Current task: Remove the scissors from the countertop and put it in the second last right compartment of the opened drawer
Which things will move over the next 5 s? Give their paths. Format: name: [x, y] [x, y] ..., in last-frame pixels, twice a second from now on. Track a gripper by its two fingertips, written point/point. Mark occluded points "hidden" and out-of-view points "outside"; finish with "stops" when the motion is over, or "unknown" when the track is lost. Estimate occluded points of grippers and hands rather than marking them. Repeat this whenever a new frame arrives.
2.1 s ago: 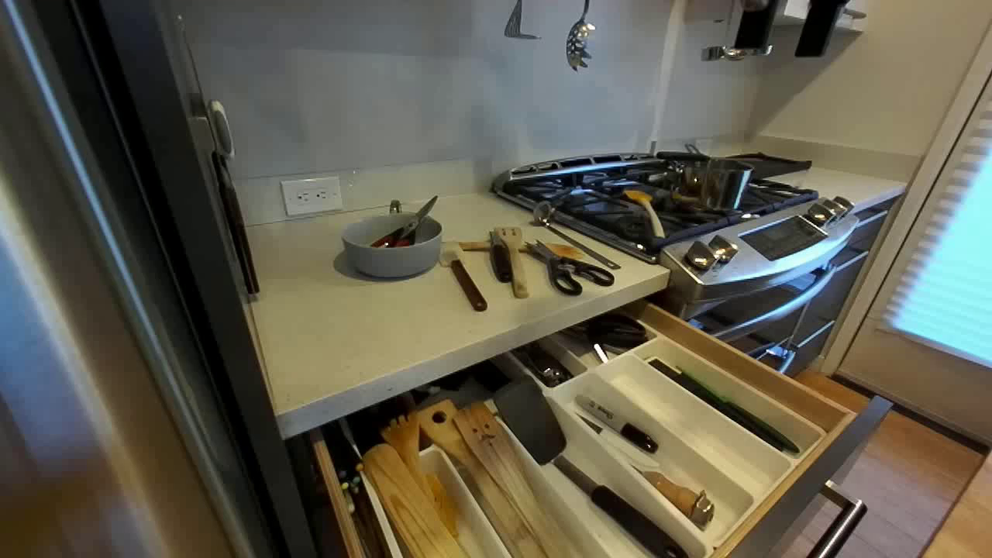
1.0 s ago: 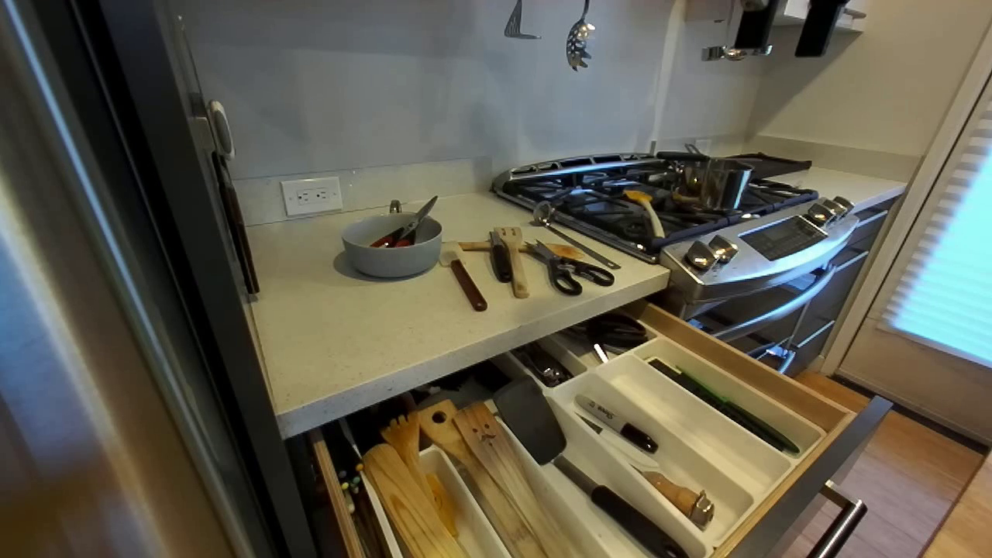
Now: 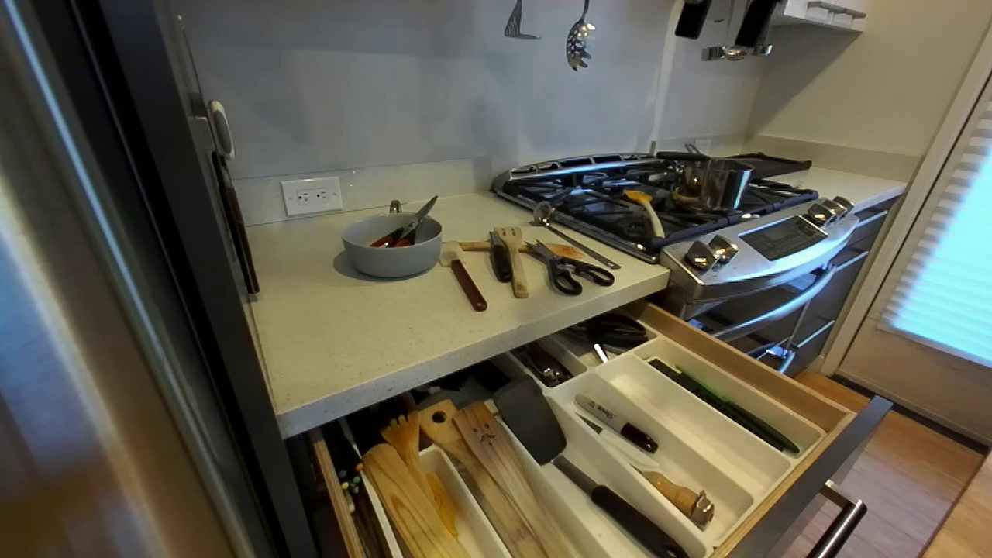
gripper: [742, 47]/[688, 40] [711, 152]/[659, 151] [707, 194]/[656, 197] [667, 197]/[634, 209] [644, 218]/[616, 229] [628, 242]/[602, 256] [602, 259]/[577, 276] [588, 264]/[561, 280] [591, 269]/[562, 280] [595, 276]/[568, 285] [595, 280]/[574, 287]

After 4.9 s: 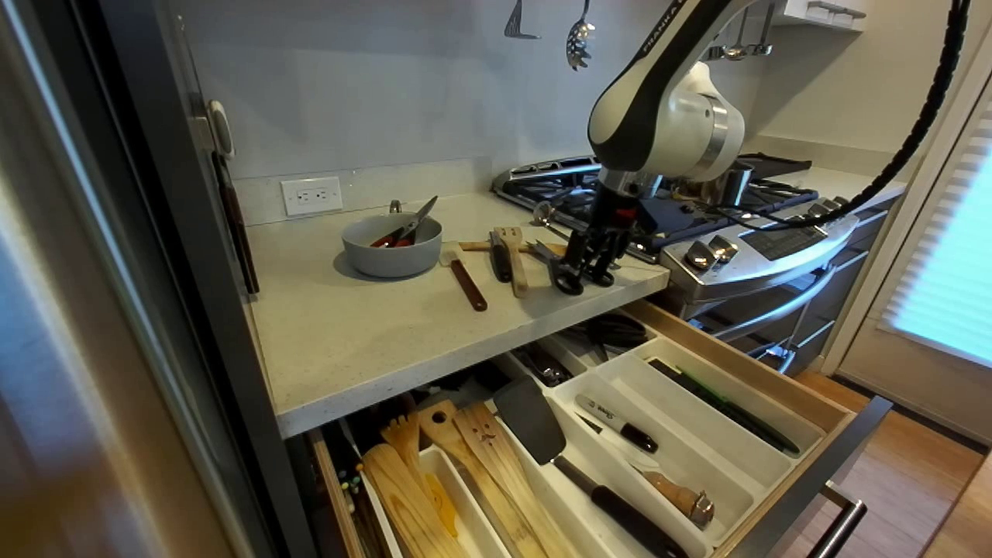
black-handled scissors: [569, 268] [566, 264] [562, 260] [570, 257] [622, 257] [739, 298] [732, 325] [721, 356] [707, 353] [687, 348] [662, 346]
gripper: [595, 280]/[573, 287] [589, 282]/[579, 285] [573, 262]/[563, 267] [597, 256]/[587, 262] [671, 252]/[668, 252] [791, 291]/[789, 287] [777, 325]/[765, 323] [761, 356]/[745, 360] [741, 352]/[728, 361] [716, 347]/[704, 357] [684, 333]/[673, 343]

